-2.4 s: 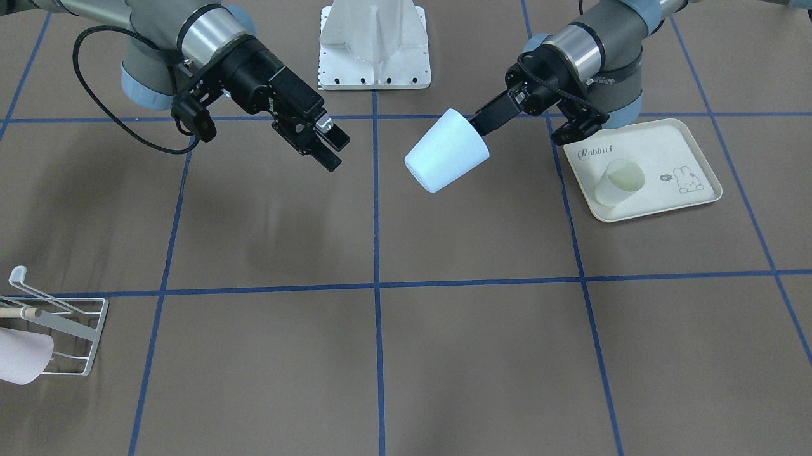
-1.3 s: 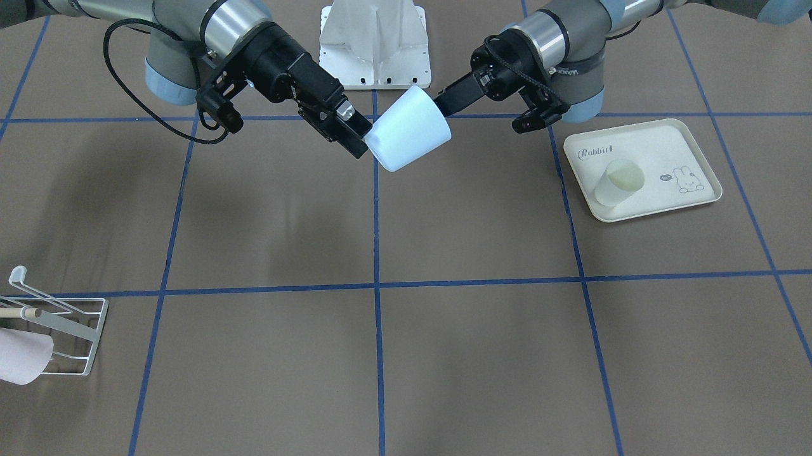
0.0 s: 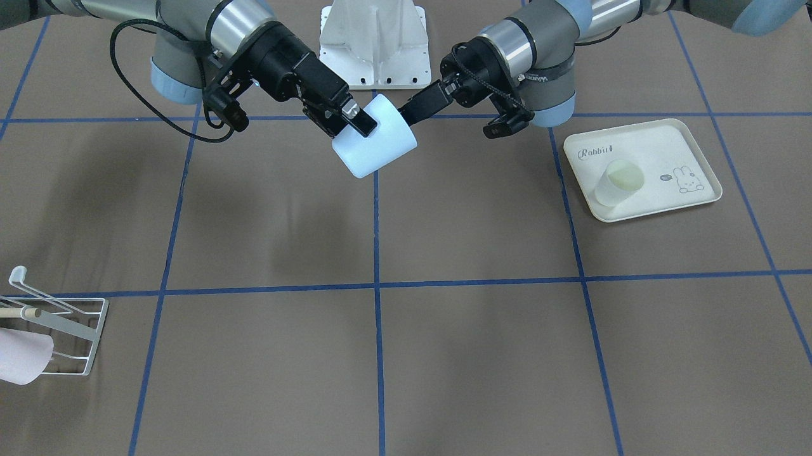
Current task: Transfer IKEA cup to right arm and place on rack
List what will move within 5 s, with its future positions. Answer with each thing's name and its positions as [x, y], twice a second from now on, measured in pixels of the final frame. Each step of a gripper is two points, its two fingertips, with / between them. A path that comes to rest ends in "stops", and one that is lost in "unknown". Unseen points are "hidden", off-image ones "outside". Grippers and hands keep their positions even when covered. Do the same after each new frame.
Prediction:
light blue cup: [374, 137] [364, 142] [353, 146] [328, 166] [275, 214] [180, 231] [79, 244] [0, 256] [0, 269] stops
robot's left gripper: [377, 134]/[378, 134] [376, 132]/[376, 132] [379, 131]/[383, 126] [398, 139]/[407, 125] [464, 178]/[458, 163] [559, 219]/[539, 216] [621, 223]/[597, 222] stops
robot's right gripper: [372, 132]/[368, 150] [376, 139]/[372, 153] [369, 138]/[366, 153] [328, 166]/[325, 185] [254, 236]/[229, 250] [116, 286]/[75, 282] outside outside outside stops

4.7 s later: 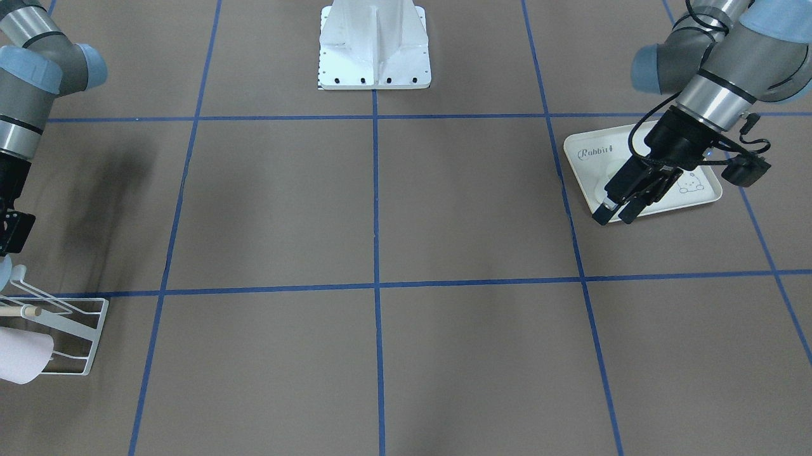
light blue cup: [0, 272] [0, 271] [0, 269] [0, 271] [0, 277] [0, 279] [0, 276] [2, 277] [6, 281] [10, 286] [10, 286]
robot's left gripper: [624, 220]/[600, 220] [623, 220]/[599, 220] [622, 220]/[598, 220] [621, 220]/[597, 219] [621, 220]/[597, 219] [620, 220]/[596, 219] [619, 220]/[594, 219] [618, 219]/[594, 218] [616, 218]/[592, 217] [620, 215]/[596, 214] [674, 215]/[646, 215]

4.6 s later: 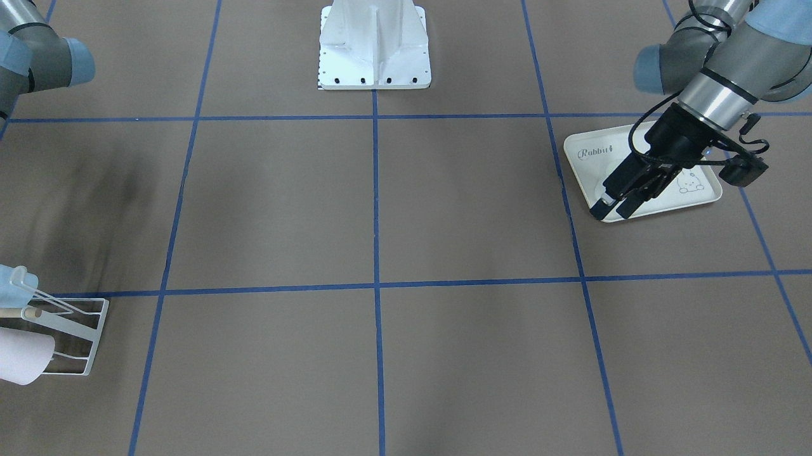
cream white cup: [619, 182] [619, 182] [619, 182] [619, 182] [619, 182] [619, 180] [622, 177] [629, 182] [635, 187] [591, 174] [529, 155]
robot's left gripper: [622, 215]/[598, 214] [685, 213]/[656, 214] [713, 190]/[680, 191] [670, 178]/[635, 179] [656, 172]/[623, 173] [641, 175]/[627, 175] [655, 162]/[654, 162] [674, 156]/[673, 156] [630, 190]/[629, 190] [535, 195]/[535, 195] [494, 165]/[495, 165]
robot's right gripper: outside outside [94, 230]/[47, 241] [150, 213]/[116, 228] [160, 210]/[127, 226] [163, 212]/[130, 227] [168, 211]/[135, 226] [194, 204]/[164, 220] [228, 192]/[208, 209] [266, 172]/[258, 190] [329, 131]/[321, 157]

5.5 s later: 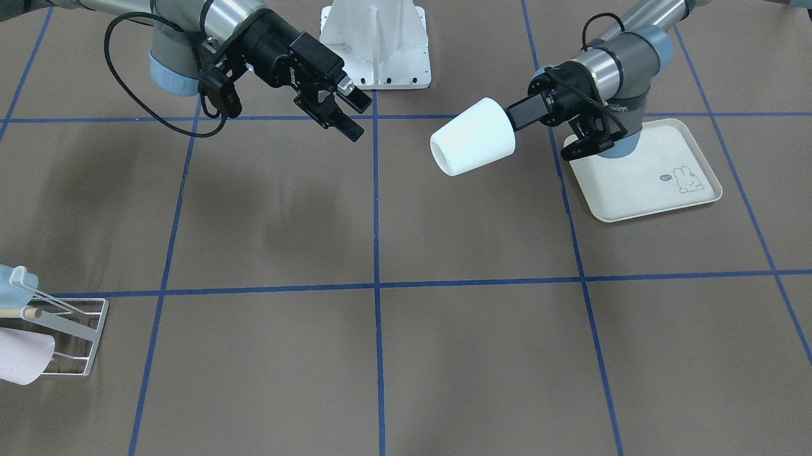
cream white cup: [473, 137] [451, 142] [428, 147] [409, 153] [397, 157] [388, 157] [378, 153] [373, 148] [368, 143] [372, 142] [350, 158]
robot's left gripper: [466, 139]/[467, 138] [441, 135]/[442, 135] [427, 144]/[428, 144] [406, 156]/[407, 155] [393, 158]/[394, 158] [387, 157]/[388, 157] [376, 151]/[376, 151] [368, 145]/[369, 145] [368, 144]/[368, 143] [365, 141]/[366, 140] [370, 146]/[381, 134]
robot's right gripper: [368, 109]/[361, 136] [371, 115]/[365, 140] [365, 135]/[360, 157] [367, 141]/[360, 163] [367, 140]/[360, 163] [367, 141]/[361, 163] [368, 145]/[360, 167] [371, 149]/[363, 170] [368, 152]/[360, 174] [367, 156]/[360, 175] [355, 172]/[351, 187]

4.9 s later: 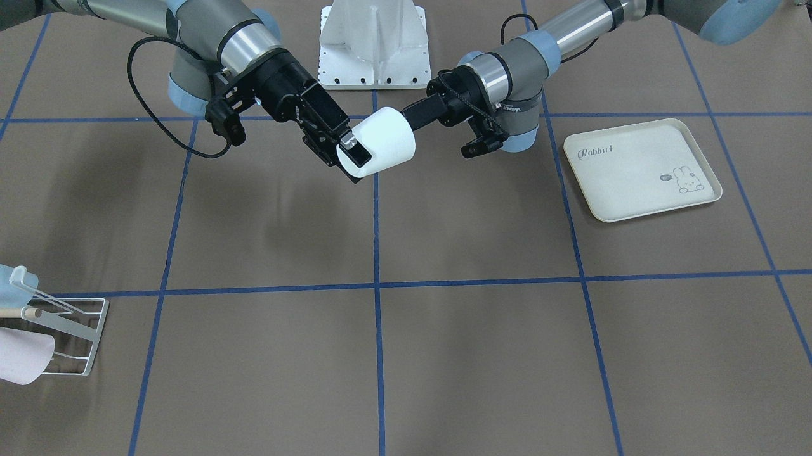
cream white cup: [377, 142] [276, 200] [175, 258] [77, 291] [1, 277] [9, 270] [17, 263] [19, 262] [18, 268] [17, 276] [25, 281]
robot's left gripper: [366, 145]/[374, 137] [377, 149]/[390, 134] [416, 180]/[425, 162] [503, 240]/[493, 228] [566, 255]/[549, 247] stops
robot's right gripper: [362, 167]/[357, 181] [323, 199]/[321, 214] [207, 274]/[200, 287] [35, 315]/[11, 321] outside outside outside outside outside outside [2, 302]/outside

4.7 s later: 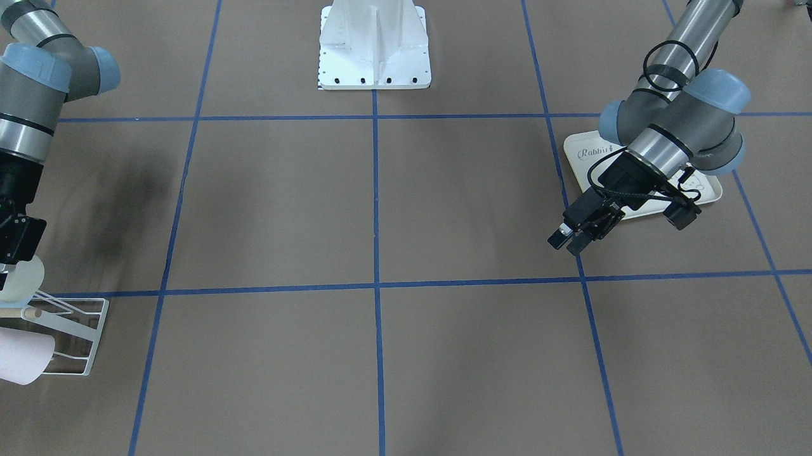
cream white cup: [16, 279] [32, 283] [47, 287] stops
robot's left gripper: [571, 252]/[554, 245] [571, 252]/[554, 245] [572, 252]/[555, 244] [617, 258]/[597, 249] [750, 270]/[711, 262] outside/[811, 244] outside outside outside outside outside
robot's right gripper: outside [5, 302]/outside [20, 296]/outside [1, 288]/outside outside outside outside outside outside outside outside

